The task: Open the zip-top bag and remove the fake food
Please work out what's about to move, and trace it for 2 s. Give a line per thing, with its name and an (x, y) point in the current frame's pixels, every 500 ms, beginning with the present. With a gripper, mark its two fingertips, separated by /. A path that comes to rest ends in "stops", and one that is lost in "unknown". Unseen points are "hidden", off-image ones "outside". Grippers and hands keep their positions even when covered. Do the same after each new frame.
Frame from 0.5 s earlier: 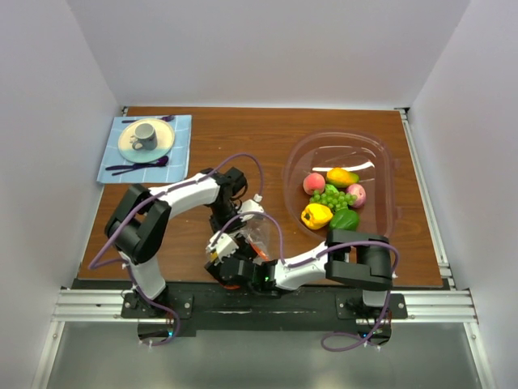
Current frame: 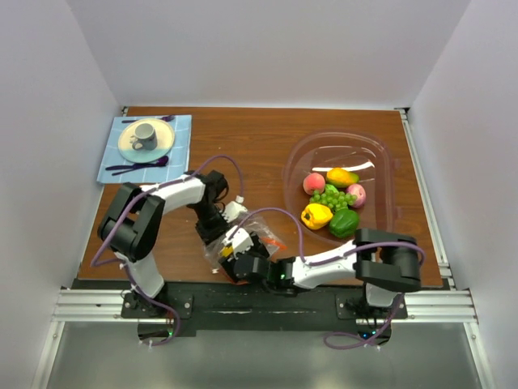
clear zip-top bag with orange seal: (242, 247) (235, 237) (230, 216) (233, 204) (233, 204)
yellow fake lemon: (227, 251) (255, 248) (291, 221) hidden hidden
robot's left gripper: (211, 249)/(211, 250) (199, 241)/(199, 241) (192, 203)/(194, 204) (190, 160)/(209, 172) (193, 172)/(210, 184)
robot's right gripper: (229, 262)/(246, 246) (250, 265)/(269, 248) (310, 207)/(336, 204) (315, 189)/(346, 188) (307, 183)/(338, 181)

